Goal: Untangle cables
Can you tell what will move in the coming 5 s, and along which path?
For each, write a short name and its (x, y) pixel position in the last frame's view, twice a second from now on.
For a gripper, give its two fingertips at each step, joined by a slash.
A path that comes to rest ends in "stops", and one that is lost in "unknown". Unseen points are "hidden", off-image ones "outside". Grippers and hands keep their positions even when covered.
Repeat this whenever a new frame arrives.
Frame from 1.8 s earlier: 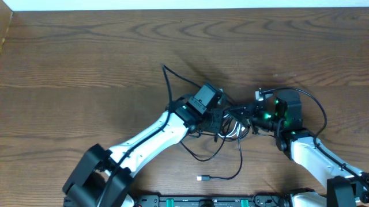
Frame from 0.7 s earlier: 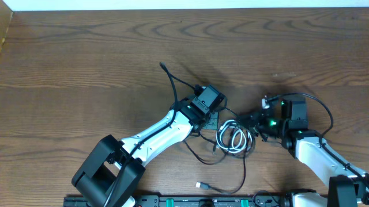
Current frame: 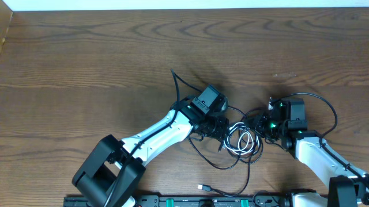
white cable: (242, 139) (244, 140) (241, 139) (228, 132) (216, 124) (213, 116) (213, 116) (214, 122) (213, 126) (212, 121) (211, 114)
black cable: (234, 148) (236, 149) (235, 149) (225, 144) (214, 137) (209, 128) (208, 125) (209, 127) (209, 128) (208, 124) (209, 119)
robot's left gripper: (217, 132)/(228, 134) (218, 138)/(228, 137) (225, 145)/(226, 144) (202, 123)/(203, 122) (202, 118)/(203, 119) (201, 101)/(202, 102) (205, 108)/(206, 108) (212, 111)/(213, 111) (224, 111)/(224, 112) (222, 97)/(223, 98) (209, 86)/(210, 86)
robot's right gripper: (246, 121)/(246, 121) (247, 121)/(247, 121) (247, 122)/(247, 122) (245, 120)/(246, 120) (231, 103)/(236, 100) (223, 109)/(226, 107) (226, 104)/(229, 102) (227, 110)/(230, 109) (225, 114)/(227, 113) (230, 120)/(230, 120) (234, 113)/(237, 113)

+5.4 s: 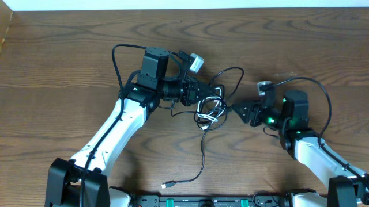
white cable: (210, 108) (210, 107) (210, 105) (210, 101) (206, 98) (210, 94) (210, 90) (217, 93) (221, 98) (219, 98) (217, 96)
black cable: (209, 115) (210, 117) (211, 115) (212, 110) (209, 106) (212, 109) (207, 103) (212, 101) (217, 105) stops
robot's left gripper: (214, 90)/(214, 91) (216, 93)/(217, 93) (219, 84)/(220, 84) (210, 81)/(211, 81) (180, 87)/(181, 87) (189, 73)/(190, 73) (210, 64)/(210, 64) (218, 74)/(219, 74) (224, 84)/(224, 84) (221, 75)/(221, 75) (187, 92)/(188, 91)
robot's right gripper: (233, 104)/(241, 102) (222, 107)/(228, 104) (216, 114)/(216, 114) (226, 112)/(226, 112) (232, 106)/(232, 106) (229, 118)/(229, 118) (231, 120)/(239, 116) (236, 107)/(246, 104) (233, 100)/(242, 96) (231, 107)/(231, 107) (240, 102)/(240, 102)

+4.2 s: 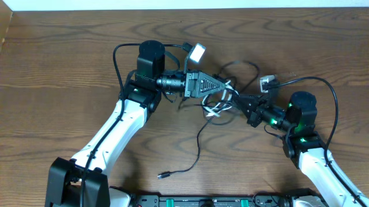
white cable: (220, 100) (218, 97) (217, 95) (215, 92) (216, 92) (221, 97) (220, 99) (219, 100) (221, 103) (218, 103) (200, 100)
black cable: (216, 106) (217, 107) (218, 107) (218, 106) (219, 102) (220, 107) (221, 108) (221, 110) (223, 112) (222, 113) (211, 113)
robot's left gripper: (224, 85)/(224, 85) (208, 79)/(209, 79) (189, 92)/(190, 91) (208, 67)/(209, 67) (215, 73)/(216, 73) (223, 83)/(224, 83) (224, 88)/(224, 88) (221, 83)/(222, 83) (204, 90)/(205, 89) (199, 96)/(200, 95) (186, 90)/(187, 89)
robot's right gripper: (234, 98)/(234, 98) (233, 107)/(233, 107) (240, 101)/(240, 101) (232, 117)/(233, 116) (244, 103)/(254, 101) (242, 98)/(251, 94) (235, 101)/(240, 96) (235, 100)/(235, 100) (241, 96)/(241, 96) (244, 89)/(244, 89) (254, 95)/(254, 95)

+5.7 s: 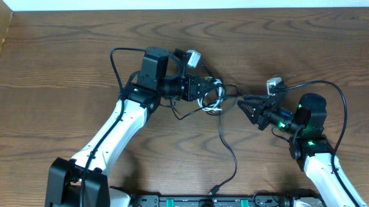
white cable: (211, 96) (226, 99) (226, 102) (227, 105) (224, 108) (223, 108) (221, 109) (225, 108) (229, 101) (212, 94) (210, 96)
black cable: (216, 111) (224, 111) (226, 113) (229, 115) (223, 116) (221, 117) (218, 120) (221, 119) (225, 114) (215, 113) (214, 113)
robot's left gripper: (215, 86)/(215, 86) (222, 93)/(222, 94) (223, 97)/(223, 98) (222, 100)/(222, 100) (222, 100)/(222, 101) (222, 100)/(222, 101) (222, 100)/(222, 101) (222, 100)/(222, 101) (218, 91)/(218, 92) (211, 82)/(212, 82) (214, 83)/(214, 83)
robot's right gripper: (238, 102)/(244, 98) (245, 97)/(251, 96) (264, 89)/(270, 90) (252, 90)/(256, 90) (238, 95)/(240, 96) (238, 99)/(239, 100) (229, 103)/(229, 103) (243, 107)/(243, 107) (268, 94)/(268, 94) (252, 101)/(252, 101) (247, 104)/(250, 105)

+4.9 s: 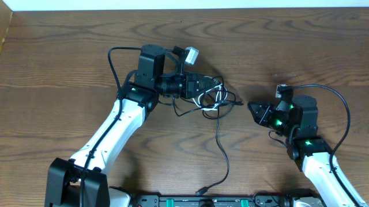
white cable: (211, 95) (208, 97) (205, 98) (204, 100) (206, 102) (203, 101) (204, 102) (203, 102) (201, 102) (196, 102) (192, 103)
black cable: (214, 113) (212, 112) (210, 112) (209, 113) (209, 115) (206, 113) stops
robot's left gripper: (214, 83)/(214, 83) (211, 80)/(211, 79) (207, 76)/(208, 76) (206, 80)/(207, 79) (206, 80)/(207, 79) (205, 79)/(206, 79) (209, 81)/(210, 81) (209, 81)/(210, 81) (199, 80)/(200, 79) (173, 92)/(174, 91) (170, 90)/(171, 90)
robot's right gripper: (248, 103)/(251, 105) (238, 108)/(243, 109) (219, 112)/(226, 110) (215, 116)/(226, 103) (221, 112)/(230, 105) (215, 114)/(220, 118) (212, 110)/(216, 115) (208, 111)/(209, 112) (205, 107)/(205, 107) (259, 100)/(259, 100) (282, 96)/(285, 96)

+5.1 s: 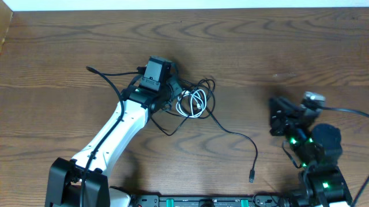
white cable: (191, 103) (194, 104) (196, 104) (197, 104) (198, 104) (207, 99) (223, 99) (225, 100) (227, 102) (228, 98) (229, 96)
black cable: (205, 112) (203, 113) (202, 115) (202, 115) (203, 114) (213, 113) (232, 117) (231, 117) (230, 118) (229, 110) (233, 106)
robot's left gripper: (175, 89)/(176, 88) (188, 89)/(189, 88) (189, 89)/(190, 89) (189, 90)/(190, 89) (189, 90)/(189, 89) (169, 103)/(188, 87) (191, 105)/(209, 89) (210, 119)/(222, 101) (209, 118)/(215, 109) (202, 112)/(209, 106) (214, 100)/(215, 99)
robot's right gripper: (268, 99)/(275, 100) (218, 115)/(224, 113) (197, 114)/(202, 114) (196, 107)/(200, 107) (198, 106)/(198, 106) (226, 85)/(226, 85) (228, 88)/(228, 88) (228, 89)/(228, 89) (240, 87)/(240, 87) (294, 74)/(294, 74) (274, 96)/(275, 96)

